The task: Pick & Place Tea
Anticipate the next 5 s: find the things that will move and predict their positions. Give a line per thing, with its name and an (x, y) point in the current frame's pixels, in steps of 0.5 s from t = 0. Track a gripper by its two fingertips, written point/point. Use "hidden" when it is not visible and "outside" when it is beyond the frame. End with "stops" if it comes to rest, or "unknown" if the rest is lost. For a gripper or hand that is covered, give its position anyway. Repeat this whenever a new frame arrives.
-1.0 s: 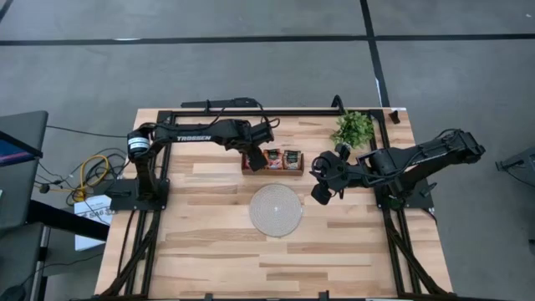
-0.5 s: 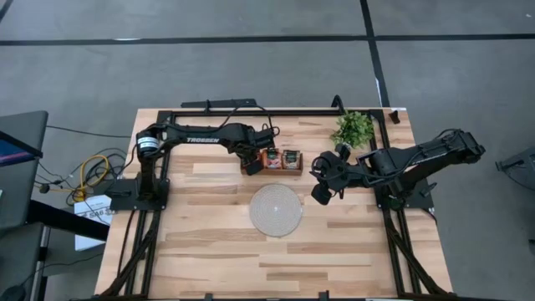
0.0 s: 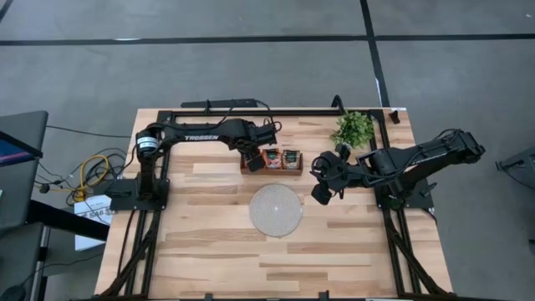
robot's left gripper: (248, 146)/(250, 151) (232, 128)/(236, 134) (215, 138)/(219, 143) (210, 154)/(212, 158) (213, 163)/(214, 166) (214, 168)/(215, 173) (212, 178)/(211, 185) stops
robot's right gripper: (311, 172)/(313, 169) (313, 172)/(315, 169) (334, 156)/(336, 153) (343, 169)/(343, 167) (350, 170)/(350, 167) (349, 173)/(349, 170) (345, 186)/(344, 182) (347, 198)/(345, 194) stops

